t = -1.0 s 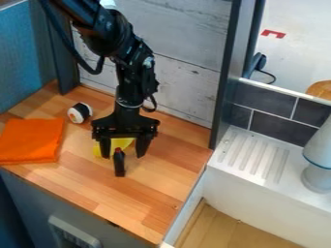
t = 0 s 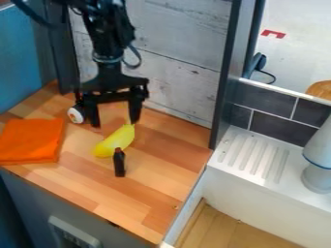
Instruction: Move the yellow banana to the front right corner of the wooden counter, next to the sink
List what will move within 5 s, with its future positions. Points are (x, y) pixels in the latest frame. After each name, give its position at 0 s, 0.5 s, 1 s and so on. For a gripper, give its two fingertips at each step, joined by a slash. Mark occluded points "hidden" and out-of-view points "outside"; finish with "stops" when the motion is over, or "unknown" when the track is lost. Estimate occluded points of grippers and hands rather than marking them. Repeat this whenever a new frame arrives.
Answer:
yellow banana: (116, 141) (116, 141) (116, 141) (116, 141) (116, 142) (117, 121) (89, 104) (86, 108) (112, 121) (133, 151) (154, 182)
black robot gripper: (96, 127)/(133, 123) (99, 123)/(132, 128) (114, 125)/(140, 134) (115, 133)/(139, 143) (115, 141)/(136, 149) (116, 117)/(137, 125) (85, 101)/(110, 103) (79, 106)/(105, 104) (105, 118)/(132, 118) (126, 148)/(153, 149) (148, 178)/(175, 180)

